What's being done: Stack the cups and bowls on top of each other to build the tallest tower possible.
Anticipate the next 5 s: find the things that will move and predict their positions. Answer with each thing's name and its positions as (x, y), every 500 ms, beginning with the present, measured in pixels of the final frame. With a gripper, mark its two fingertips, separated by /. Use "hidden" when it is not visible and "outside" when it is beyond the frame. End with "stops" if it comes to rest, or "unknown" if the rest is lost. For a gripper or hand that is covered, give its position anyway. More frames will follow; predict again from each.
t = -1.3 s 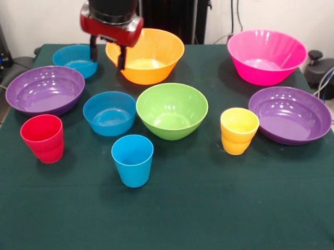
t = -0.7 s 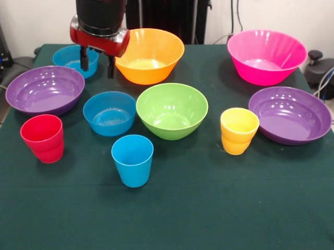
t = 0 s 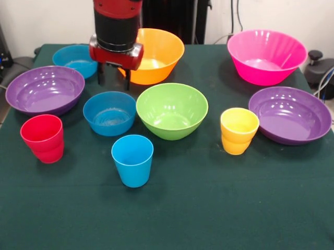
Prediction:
robot gripper: (101, 84)/(127, 90) (111, 86)/(136, 91) (114, 87)/(138, 91) (112, 91)/(136, 95) (110, 91)/(133, 96) (102, 88)/(125, 94) (87, 81)/(110, 87) (81, 74)/(103, 81) (98, 73)/(120, 80) (108, 76)/(129, 84) (106, 82)/(125, 90)

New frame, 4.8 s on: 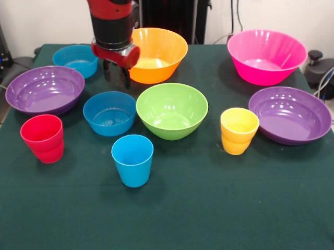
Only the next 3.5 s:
robot gripper: (108, 80)/(128, 88) (104, 85)/(122, 93) (102, 86)/(120, 94) (103, 86)/(120, 93) (104, 83)/(122, 92) (104, 81)/(121, 91) (103, 78)/(118, 87) (103, 76)/(120, 86)

